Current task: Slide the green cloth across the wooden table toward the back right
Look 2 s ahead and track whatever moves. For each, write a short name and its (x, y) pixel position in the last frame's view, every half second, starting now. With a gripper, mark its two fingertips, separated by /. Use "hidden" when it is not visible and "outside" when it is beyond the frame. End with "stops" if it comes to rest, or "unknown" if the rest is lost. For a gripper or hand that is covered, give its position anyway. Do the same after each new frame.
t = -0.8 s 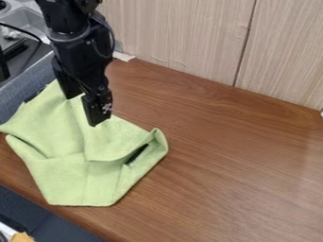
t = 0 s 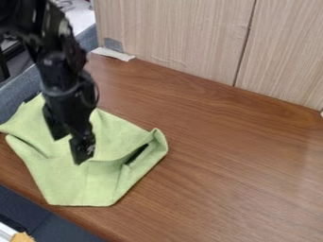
green cloth: (80, 146) (80, 146) (98, 134) (133, 118) (164, 109)
black robot gripper: (61, 138)/(82, 161) (64, 154)/(85, 178) (94, 143)/(114, 166) (138, 125)/(155, 147) (169, 117)/(184, 139)

